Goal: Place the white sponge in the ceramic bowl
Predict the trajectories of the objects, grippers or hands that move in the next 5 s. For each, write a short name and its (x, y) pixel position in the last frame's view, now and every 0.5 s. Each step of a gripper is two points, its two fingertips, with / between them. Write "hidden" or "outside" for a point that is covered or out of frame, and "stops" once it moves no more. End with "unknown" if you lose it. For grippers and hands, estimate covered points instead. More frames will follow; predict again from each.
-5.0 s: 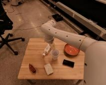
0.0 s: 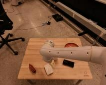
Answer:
robot gripper: (46, 67)/(54, 67) (46, 67)/(54, 68) (46, 68)/(53, 68) (46, 68)/(53, 68) (46, 68)/(53, 69) (46, 68)/(53, 69) (46, 69)/(53, 69) (45, 69)/(53, 70) (45, 69)/(53, 70) stops

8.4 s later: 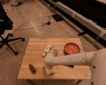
white sponge: (49, 69) (49, 69) (49, 69) (49, 69) (49, 69) (50, 69) (50, 69) (50, 68) (50, 68) (49, 67) (50, 64)
robot gripper: (45, 69)/(54, 72) (45, 69)/(54, 72) (45, 69)/(54, 72) (46, 70)/(54, 72) (46, 70)/(54, 72) (46, 69)/(54, 72) (46, 69)/(55, 71) (46, 68)/(55, 71) (47, 68)/(54, 70) (47, 68)/(53, 67) (48, 66)/(53, 64)

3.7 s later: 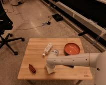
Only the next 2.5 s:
white sponge: (50, 68) (50, 67) (49, 66) (50, 63) (52, 58) (54, 54)
robot gripper: (47, 68)/(55, 71) (47, 68)/(53, 69) (48, 68)/(52, 66) (49, 64)/(53, 63) (50, 60)/(55, 59) (52, 55)/(57, 55)

